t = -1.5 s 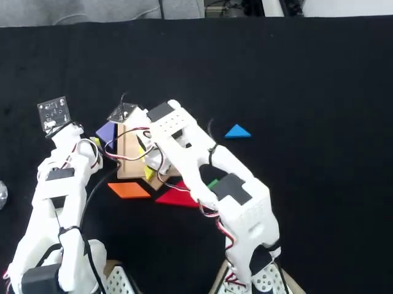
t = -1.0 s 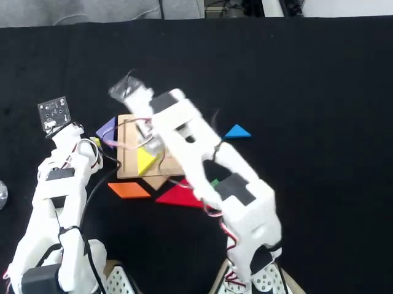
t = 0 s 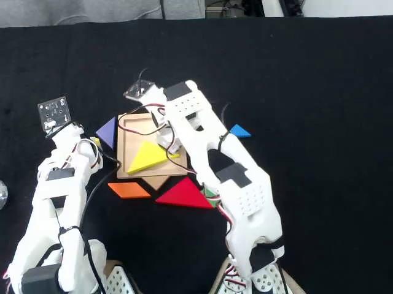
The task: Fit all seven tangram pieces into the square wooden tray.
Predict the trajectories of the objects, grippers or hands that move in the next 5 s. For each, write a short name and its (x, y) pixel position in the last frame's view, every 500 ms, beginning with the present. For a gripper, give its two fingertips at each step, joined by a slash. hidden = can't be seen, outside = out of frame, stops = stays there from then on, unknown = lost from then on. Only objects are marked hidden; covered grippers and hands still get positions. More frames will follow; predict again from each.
yellow triangle: (150, 157) (150, 158) (150, 158) (149, 159) (149, 162) stops
left gripper: (86, 158)/(79, 160) (86, 158)/(79, 160) (86, 158)/(79, 160) (86, 158)/(79, 160) (86, 158)/(79, 160) (86, 158)/(79, 160) (86, 158)/(79, 160) (90, 160)/(82, 162) (102, 170)/(94, 170) (117, 184)/(108, 183) (132, 195)/(124, 191)
right gripper: (173, 154)/(179, 148) (169, 151)/(176, 145) (166, 147)/(173, 141) (163, 143)/(170, 138) (161, 150)/(168, 145) (165, 156)/(172, 150) (188, 156)/(195, 151) (221, 157)/(229, 154) (249, 160)/(257, 159) stops

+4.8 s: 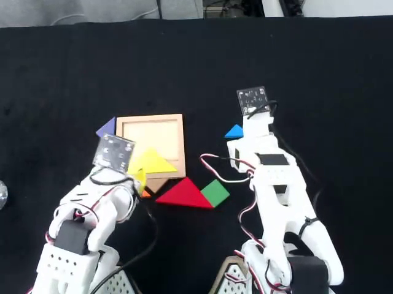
red triangle: (185, 195) (185, 195) (185, 195) (185, 195) (185, 195) (185, 195) (185, 195) (186, 197) (188, 199) (182, 195) (166, 182)
left gripper: (126, 192)/(117, 190) (141, 200)/(136, 193) (156, 208)/(155, 197) (170, 214)/(172, 198) (179, 210)/(179, 191) (183, 208)/(182, 187) (181, 207)/(182, 185) (178, 207)/(181, 185) (179, 207)/(182, 188) (174, 202)/(175, 185) (159, 189)/(160, 173)
right gripper: (247, 161)/(255, 160) (249, 162)/(257, 160) (251, 162)/(259, 161) (255, 162)/(263, 161) (267, 159)/(275, 159) (272, 158)/(280, 159) stops

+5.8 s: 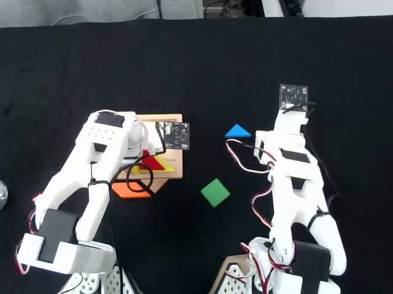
red triangle: (141, 162) (142, 164) (142, 167) (142, 168) (140, 167) (140, 162) (141, 161) (141, 161) (143, 131) (143, 127) (142, 125)
left gripper: (134, 169)/(134, 154) (133, 173)/(130, 161) (132, 176)/(125, 168) (131, 178)/(123, 170) (130, 177)/(120, 167) (126, 167)/(114, 160) (133, 168)/(122, 160) (127, 164)/(118, 154) (132, 143)/(122, 133) (133, 140)/(122, 130) (131, 136)/(120, 126)

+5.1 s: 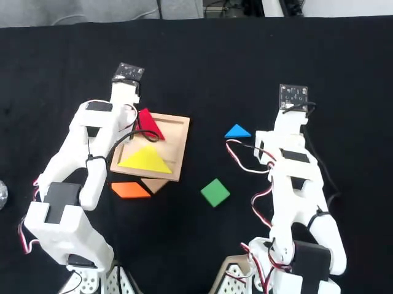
red triangle: (141, 124) (141, 124) (141, 124) (141, 124) (140, 124) (135, 123) (132, 122) (131, 121) (131, 121) (131, 123) (130, 125)
left gripper: (131, 135)/(120, 125) (125, 140)/(112, 132) (69, 176)/(59, 179) (46, 192)/(37, 198) stops
right gripper: (273, 156)/(281, 156) (269, 156)/(277, 156) (199, 154)/(206, 150) (163, 149)/(170, 144) (151, 143)/(157, 138) (150, 144)/(157, 139) (147, 143)/(153, 138) (146, 131)/(152, 127) (147, 118)/(153, 113) (144, 115)/(150, 111) (139, 120)/(146, 115)

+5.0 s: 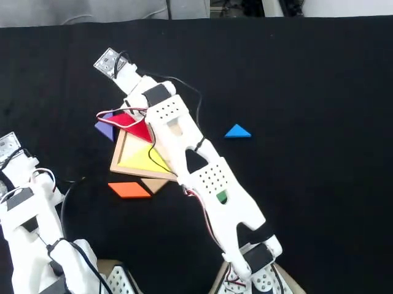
red triangle: (130, 125) (138, 129) (139, 129) (138, 130) (138, 130) (137, 130) (137, 129) (136, 129) (135, 130) (132, 130) (129, 132)
right gripper: (139, 120)/(146, 115) (154, 118)/(160, 113) (166, 117)/(172, 113) (152, 132)/(159, 128) (142, 144)/(148, 139) (143, 143)/(149, 138) (143, 142)/(149, 138) (142, 143)/(148, 138) (138, 146)/(144, 141) (139, 147)/(145, 142) (141, 149)/(147, 144)

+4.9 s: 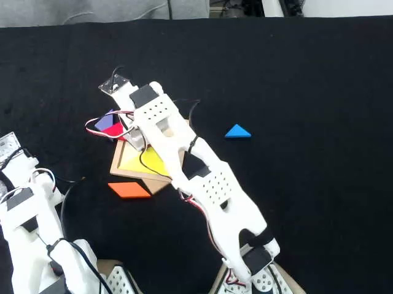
yellow triangle: (146, 163) (146, 163) (146, 163) (146, 163) (146, 163) (146, 163) (146, 163) (146, 163) (146, 163) (147, 163) (158, 163)
red triangle: (129, 132) (128, 131) (126, 131) (125, 131) (128, 132) (127, 139) (128, 143) (129, 143) (129, 143) (130, 143) (138, 146)
square wooden tray: (150, 148) (150, 148) (150, 148) (150, 148) (150, 148) (150, 148) (150, 148) (150, 148) (150, 148) (151, 147) (158, 147)
right gripper: (141, 149)/(147, 145) (139, 147)/(145, 142) (142, 139)/(148, 134) (146, 145)/(152, 140) (137, 150)/(143, 145) (138, 139)/(144, 134) (151, 122)/(158, 118) (171, 120)/(178, 117) (178, 138)/(185, 135) (173, 142)/(179, 138) (183, 135)/(190, 132)

